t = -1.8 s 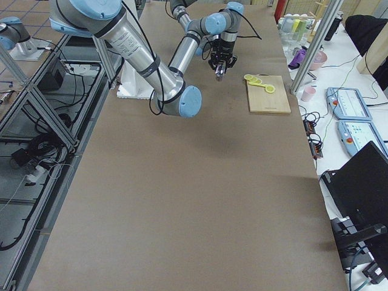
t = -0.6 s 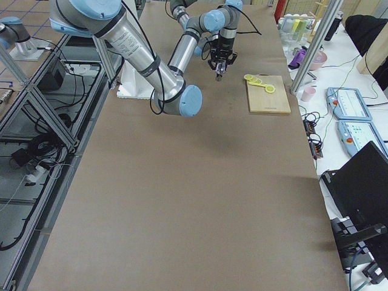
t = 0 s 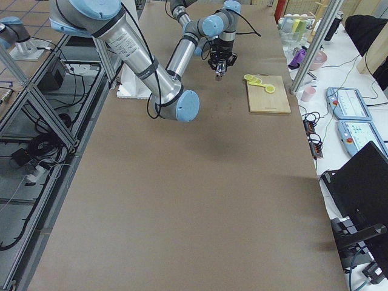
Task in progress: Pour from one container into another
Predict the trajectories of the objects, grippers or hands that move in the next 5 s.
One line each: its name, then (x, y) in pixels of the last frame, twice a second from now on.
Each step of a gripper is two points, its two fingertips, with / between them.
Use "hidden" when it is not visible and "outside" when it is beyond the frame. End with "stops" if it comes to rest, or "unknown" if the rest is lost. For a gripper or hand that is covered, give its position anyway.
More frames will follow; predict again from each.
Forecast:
small clear glass cup: (221, 69) (222, 71) (221, 85) (220, 99) (218, 119) (215, 139) (213, 156) hidden hidden hidden hidden
steel jigger: (219, 72) (219, 70) hidden hidden hidden hidden (233, 49) (235, 48) (238, 47) (237, 45) (234, 43)
robot's left gripper: (221, 78)/(217, 78) (221, 77)/(217, 77) (222, 73)/(219, 73) (225, 69)/(222, 69) (233, 62)/(230, 63) (237, 55)/(234, 56) (234, 53)/(231, 54) (234, 54)/(231, 55) (239, 50)/(237, 52) (239, 47)/(238, 49) (235, 45)/(234, 47)
robot's right gripper: (217, 71)/(225, 72) (218, 72)/(226, 73) (219, 82)/(227, 83) (216, 98)/(225, 99) (211, 115)/(221, 116) (210, 136)/(220, 137) (210, 152)/(219, 154) (212, 162)/(221, 164) (215, 159)/(224, 162) (213, 152)/(221, 155) (212, 149)/(220, 151)

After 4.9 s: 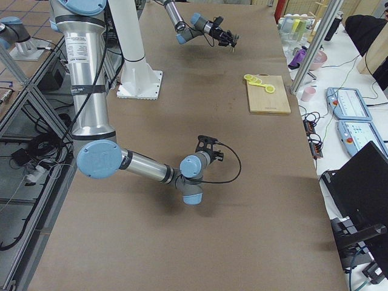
steel jigger: (235, 43) (231, 41) (227, 39) (224, 38) (220, 35) (215, 32) (212, 32) (211, 34) stops
robot's left gripper: (236, 45)/(235, 47) (233, 44)/(232, 46) (232, 44)/(232, 46) (226, 40)/(226, 41) (219, 34)/(219, 36) (215, 31)/(215, 33) (214, 34)/(214, 36) (213, 36)/(213, 38) (212, 36)/(212, 40) (210, 35)/(210, 41) (210, 32)/(210, 39)
robot's right gripper: (212, 150)/(220, 152) (211, 148)/(220, 150) (211, 147)/(219, 150) (210, 147)/(218, 149) (210, 146)/(218, 148) (209, 146)/(218, 148) (209, 145)/(217, 147) (206, 144)/(219, 147) (204, 144)/(219, 148) (200, 147)/(215, 152) (190, 162)/(206, 168)

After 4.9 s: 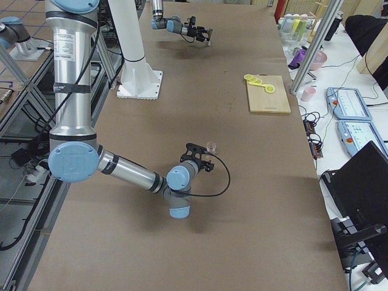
robot's left gripper: (210, 34)/(210, 41) (210, 27)/(209, 34) (209, 23)/(208, 30) (211, 23)/(208, 31) (221, 26)/(217, 34) (233, 39)/(228, 48) (237, 46)/(231, 54) (244, 28)/(239, 36) (246, 5)/(240, 11) (226, 1)/(223, 3) outside/(216, 2)
robot's right gripper: (194, 156)/(210, 162) (182, 175)/(198, 184) (175, 195)/(187, 210) (183, 206)/(190, 225) (188, 202)/(190, 223) (184, 189)/(187, 210) (172, 187)/(175, 208) (173, 189)/(174, 211) (181, 197)/(182, 220) (188, 196)/(188, 219) (188, 195)/(189, 217)

